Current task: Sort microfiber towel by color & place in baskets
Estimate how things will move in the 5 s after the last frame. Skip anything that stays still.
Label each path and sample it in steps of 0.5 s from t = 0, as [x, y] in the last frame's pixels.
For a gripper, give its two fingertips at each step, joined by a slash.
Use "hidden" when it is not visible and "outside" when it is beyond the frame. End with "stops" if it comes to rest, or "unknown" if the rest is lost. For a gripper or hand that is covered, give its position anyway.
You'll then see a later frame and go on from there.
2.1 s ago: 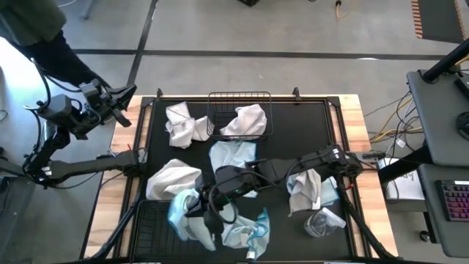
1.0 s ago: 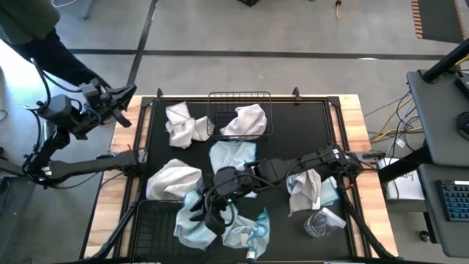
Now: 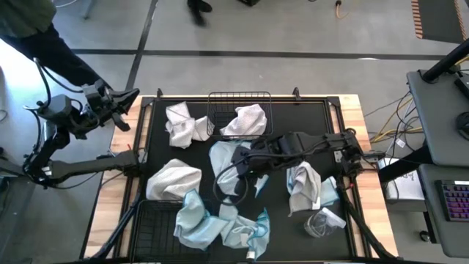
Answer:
right gripper: [232, 170]/[238, 183] [237, 157]/[242, 170] [237, 147]/[241, 161] [235, 148]/[239, 162] [236, 152]/[240, 166] [237, 155]/[242, 169] [239, 159]/[243, 173] [240, 161]/[244, 175] [241, 163]/[245, 175] [243, 166]/[246, 174] [245, 168]/[247, 173]

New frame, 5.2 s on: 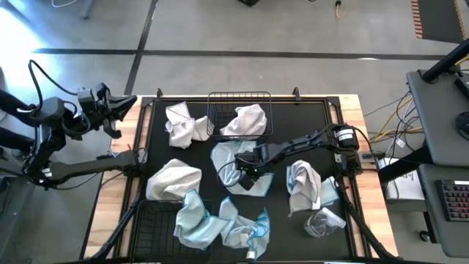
light blue microfiber towel: [240, 169] [239, 167] [238, 162] [234, 155] [229, 145] [223, 139] [201, 169] [192, 197] [197, 212] [197, 220] [198, 228]
right gripper: [245, 169]/[247, 172] [247, 166]/[248, 169] [245, 155]/[246, 158] [242, 143]/[244, 146] [239, 133]/[240, 136] [230, 129]/[231, 133] [207, 155]/[209, 159] [197, 182]/[199, 185] [197, 196]/[199, 200] [195, 202]/[197, 208] [193, 207]/[195, 216]

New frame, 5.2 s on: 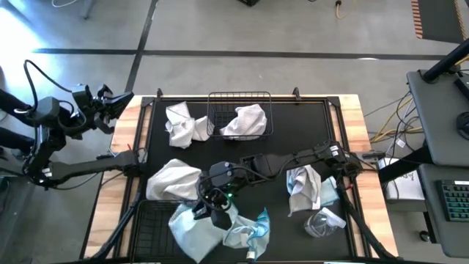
left gripper: [134, 95]/[133, 92] [135, 99]/[133, 97] [134, 107]/[133, 104] [130, 122]/[129, 119] [125, 128]/[124, 125] [118, 127]/[117, 124] stops
right gripper: [192, 209]/[194, 219] [210, 195]/[214, 206] [228, 179]/[235, 192] [248, 161]/[253, 175] [250, 156]/[255, 170] [263, 141]/[267, 156] [276, 130]/[280, 146] [292, 133]/[295, 148] [307, 135]/[310, 150] [307, 149]/[312, 163] [303, 163]/[311, 174]

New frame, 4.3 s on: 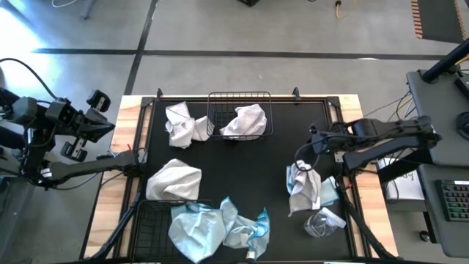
white microfiber towel: [305, 187] [305, 187] [305, 187] [305, 188] [305, 189] [305, 189] [305, 190] [300, 182] [284, 166] [272, 154] [266, 146]
right gripper: [309, 142]/[313, 157] [304, 159]/[311, 172] [302, 168]/[309, 178] [300, 172]/[306, 182] [297, 176]/[303, 185] [298, 181]/[301, 185] [297, 181]/[299, 184] [295, 168]/[298, 171] [292, 149]/[294, 153] [286, 135]/[287, 139] [278, 123]/[278, 126]

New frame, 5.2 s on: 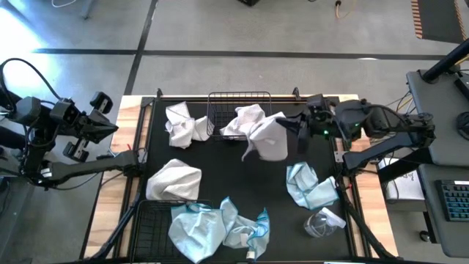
white microfiber towel: [267, 137] [269, 129] [267, 105] [257, 98] [240, 101] [243, 103] [245, 105] [247, 111] [250, 117] [252, 122] [251, 122]
right gripper: [276, 119]/[276, 122] [278, 100]/[278, 103] [274, 80]/[273, 83] [262, 67]/[261, 70] [245, 72]/[245, 75] [244, 73]/[243, 76] [243, 76]/[242, 79] [246, 88]/[246, 91] [253, 105]/[253, 109] [258, 108]/[259, 121] [255, 114]/[252, 128]

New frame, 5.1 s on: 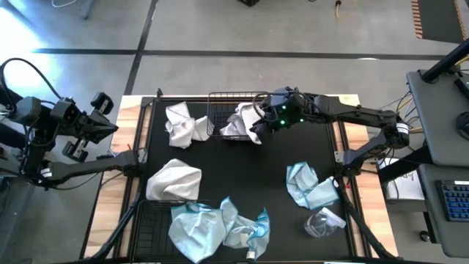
right gripper: [254, 116]/[251, 130] [258, 129]/[256, 143] [262, 142]/[261, 157] [282, 156]/[286, 171] [297, 164]/[303, 178] [300, 168]/[307, 181] [300, 172]/[308, 183] [299, 176]/[307, 187] [298, 178]/[306, 189] [299, 182]/[303, 189] [300, 184]/[303, 187]

